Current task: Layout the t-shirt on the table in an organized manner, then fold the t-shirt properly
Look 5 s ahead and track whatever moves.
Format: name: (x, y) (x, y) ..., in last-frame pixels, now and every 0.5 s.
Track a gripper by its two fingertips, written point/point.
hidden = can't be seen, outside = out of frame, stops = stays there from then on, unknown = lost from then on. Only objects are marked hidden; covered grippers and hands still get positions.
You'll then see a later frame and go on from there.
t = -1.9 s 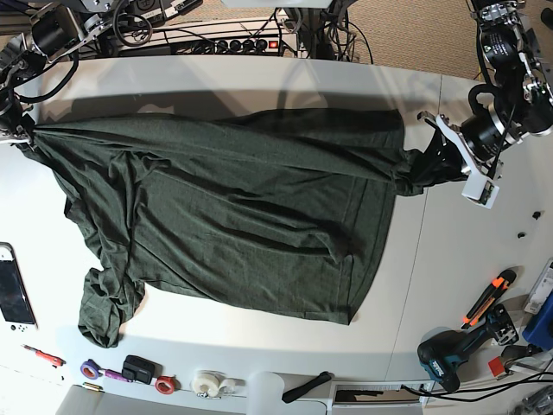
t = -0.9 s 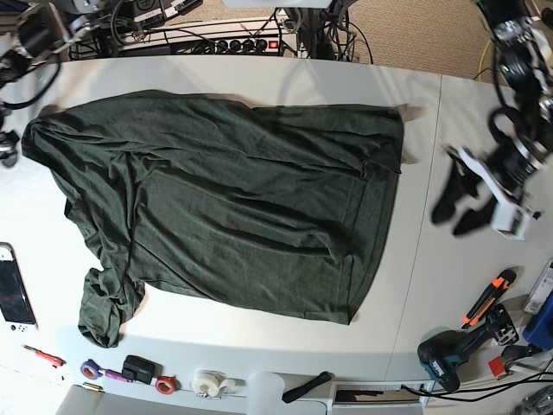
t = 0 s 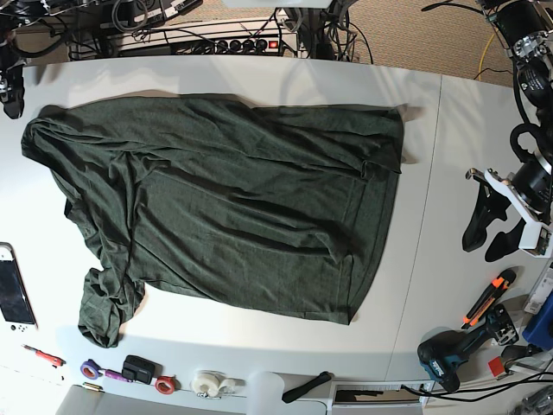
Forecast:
dark green t-shirt: (223, 201) (223, 201) (223, 201) (223, 201) (223, 201) (223, 201) (223, 199) (222, 190) (221, 184) (222, 193) (223, 205)
robot's left gripper: (491, 260)/(470, 250) (491, 260)/(470, 250) (488, 233)/(468, 226) (455, 151)/(427, 149) (409, 128)/(382, 128) (402, 135)/(378, 137) (376, 133)/(375, 133) (408, 134)/(406, 134) (398, 104)/(397, 104) (401, 128)/(400, 128) (416, 184)/(415, 183)
robot's right gripper: (22, 117)/(22, 107) (46, 137)/(44, 125) (53, 132)/(53, 131) (54, 131)/(53, 131) (54, 131)/(54, 130) (55, 132)/(55, 131) (60, 134)/(60, 134) (52, 126)/(52, 125) (48, 106)/(48, 105) (33, 123)/(33, 122) (57, 166)/(57, 166)

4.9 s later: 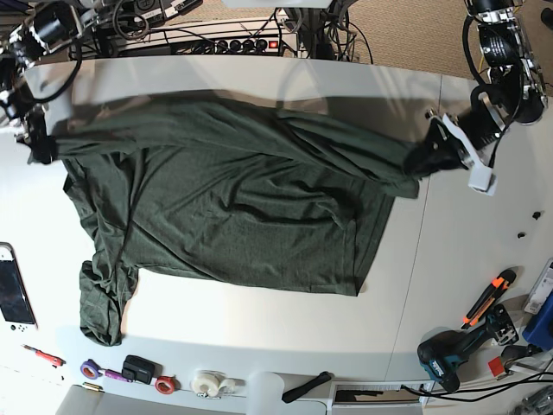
dark green t-shirt: (222, 201) (224, 214) (222, 210) (219, 206) stops
robot's left gripper: (412, 176)/(411, 176) (421, 191)/(419, 190) (422, 188)/(420, 188) (399, 183)/(397, 182) (416, 187)/(398, 180) (451, 225)/(430, 222) (477, 229)/(456, 227) (474, 229)/(453, 226) (474, 229)/(453, 226) (470, 203)/(451, 204) (438, 171)/(420, 175)
robot's right gripper: (55, 160)/(54, 159) (45, 170)/(45, 169) (44, 167)/(43, 166) (43, 163)/(43, 162) (43, 163)/(43, 162) (30, 179)/(26, 170) outside (37, 158)/(36, 146) (52, 164)/(50, 154) (53, 160)/(53, 158) (54, 159)/(53, 157)

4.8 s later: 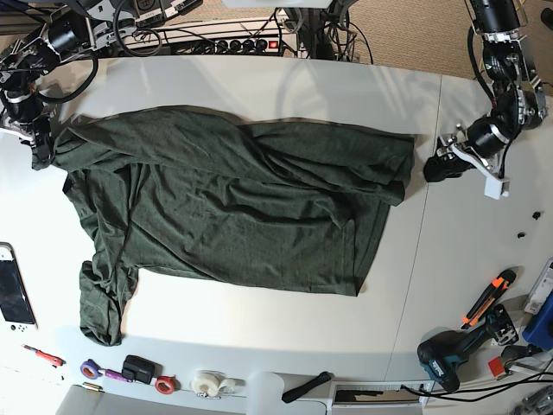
dark green t-shirt: (222, 203) (222, 203) (225, 199) (227, 193) (224, 179) (220, 165) stops
robot's left gripper: (448, 177)/(431, 181) (423, 166)/(405, 169) (393, 164)/(378, 162) (405, 145)/(403, 145) (406, 117)/(405, 117) (405, 106)/(401, 105) (406, 107)/(397, 105) (411, 113)/(400, 110) (438, 128)/(425, 125) (485, 145)/(471, 144) (486, 158)/(472, 157)
robot's right gripper: (53, 159)/(53, 157) (54, 159)/(54, 157) (55, 159)/(55, 157) (56, 139)/(55, 137) (42, 117)/(41, 116) (40, 114)/(39, 112) (34, 124)/(32, 114) (11, 132)/(8, 122) (2, 135)/outside outside (63, 198)/(49, 193)

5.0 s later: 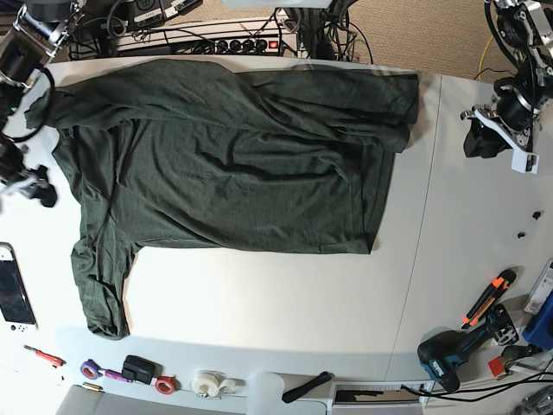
robot's right gripper: (63, 198)/(49, 193) (98, 196)/(81, 193) (110, 198)/(93, 196) (102, 203)/(100, 202) (93, 238)/(91, 238) (87, 225)/(73, 222) (69, 167)/(68, 167) (82, 160)/(82, 159) (73, 139)/(73, 139) (70, 129)/(69, 129) (68, 135)/(68, 135)

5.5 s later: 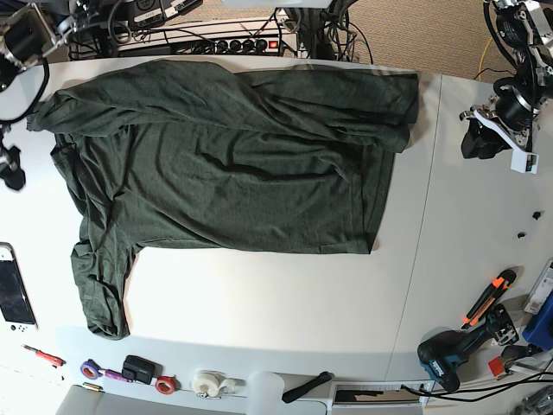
robot's left gripper: (483, 159)/(470, 158) (482, 160)/(469, 160) (482, 160)/(468, 160) (482, 161)/(468, 160) (488, 195)/(475, 197) (422, 242)/(405, 245) (374, 238)/(358, 239) (363, 245)/(351, 246) (359, 238)/(358, 238) (354, 231)/(353, 231) (350, 230)/(349, 229)
robot's right gripper: (28, 185)/(19, 178) (67, 203)/(50, 198) (84, 205)/(70, 197) (99, 203)/(98, 202) (91, 201)/(91, 201) (88, 200)/(87, 200) (88, 201)/(87, 200) (90, 202)/(89, 201) (90, 206)/(89, 205) (60, 202)/(59, 201) (64, 188)/(63, 187)

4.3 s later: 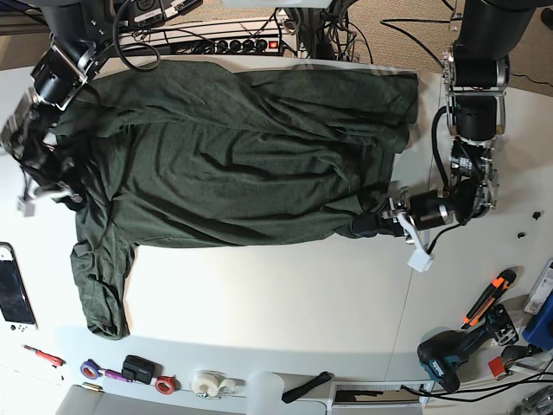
dark green t-shirt: (218, 162) (217, 161) (216, 161) (213, 159) (207, 151) (206, 141) (206, 139) stops
robot's left gripper: (359, 234)/(358, 234) (351, 219)/(351, 219) (345, 249)/(344, 249) (332, 257)/(331, 255) (381, 216)/(380, 214) (394, 189)/(392, 188) (398, 183)/(397, 182) (407, 193)/(396, 186) (489, 246)/(479, 241) (495, 238)/(485, 233) (492, 235)/(482, 230)
robot's right gripper: (87, 206)/(86, 206) (66, 184)/(65, 183) (62, 195)/(61, 194) (63, 194)/(62, 193) (49, 180)/(48, 180) (58, 156)/(57, 156) (57, 149)/(56, 148) (55, 148)/(54, 148) (54, 165)/(45, 159) (45, 235)/(34, 229) (105, 255)/(89, 248)

